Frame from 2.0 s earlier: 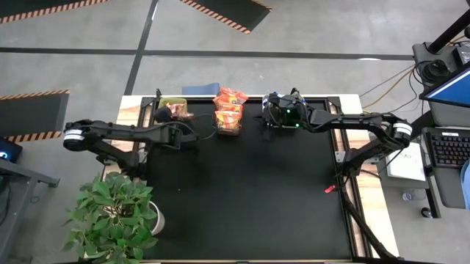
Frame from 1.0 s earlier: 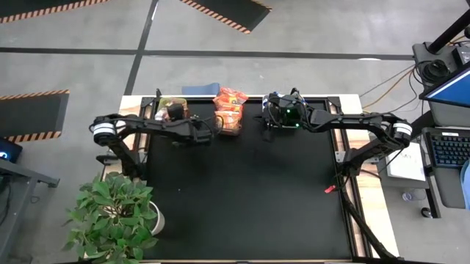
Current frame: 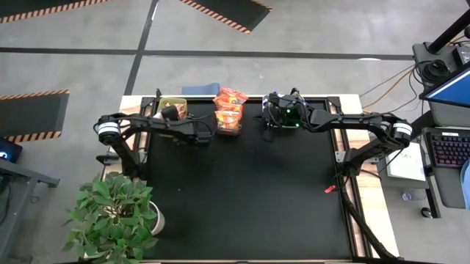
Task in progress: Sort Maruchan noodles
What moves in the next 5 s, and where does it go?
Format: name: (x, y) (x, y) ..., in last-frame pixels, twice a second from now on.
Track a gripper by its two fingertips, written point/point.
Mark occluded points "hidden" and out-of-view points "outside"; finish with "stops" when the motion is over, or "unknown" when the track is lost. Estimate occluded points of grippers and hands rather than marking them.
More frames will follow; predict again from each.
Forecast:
left gripper: (162, 121)/(163, 127) (163, 121)/(165, 127) (165, 121)/(167, 126) (168, 122)/(169, 127) (170, 124)/(172, 128) (170, 128)/(171, 131) (167, 130)/(169, 133) (170, 129)/(171, 132) (172, 129)/(173, 132) (175, 131)/(176, 134) (178, 137)/(179, 139)
right gripper: (254, 118)/(254, 117) (254, 118)/(254, 117) (254, 118)/(254, 117) (254, 118)/(254, 117) (254, 118)/(254, 117) (254, 118)/(254, 117) (254, 118)/(254, 117) (255, 118)/(255, 116) (257, 117)/(257, 116) (268, 123)/(268, 122) (285, 133)/(285, 132)

